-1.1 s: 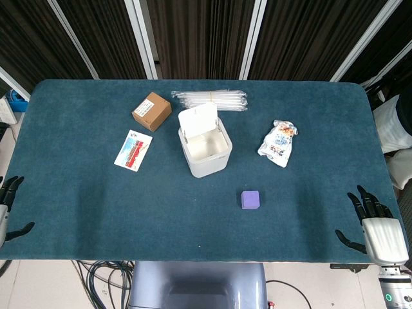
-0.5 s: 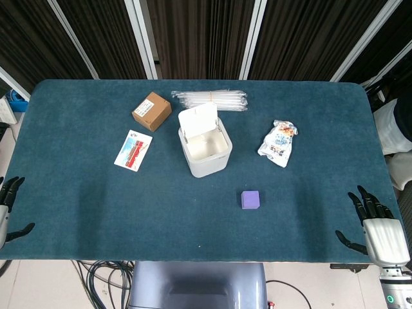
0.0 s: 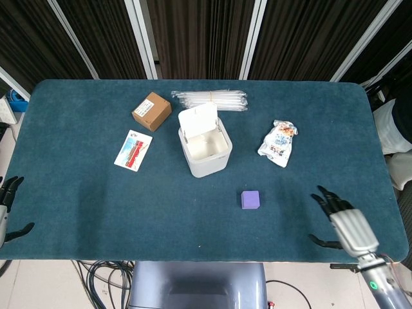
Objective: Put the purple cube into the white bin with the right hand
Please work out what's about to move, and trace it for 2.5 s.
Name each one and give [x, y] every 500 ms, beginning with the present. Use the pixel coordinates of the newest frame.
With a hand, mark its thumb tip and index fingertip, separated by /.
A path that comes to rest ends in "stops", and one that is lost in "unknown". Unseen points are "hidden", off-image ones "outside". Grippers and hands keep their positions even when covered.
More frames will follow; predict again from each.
purple cube: [250, 200] [250, 200] [252, 202] [261, 180] [239, 135] [198, 144]
left hand: [34, 223]/[24, 177] [33, 223]/[22, 177] [30, 223]/[19, 176] [33, 224]/[22, 178] [31, 223]/[19, 177] [28, 223]/[15, 176]
right hand: [309, 236]/[312, 194] [255, 220]/[245, 185] [248, 212]/[243, 192] [256, 187]/[255, 167] [232, 144]/[232, 122] [195, 158]/[189, 129]

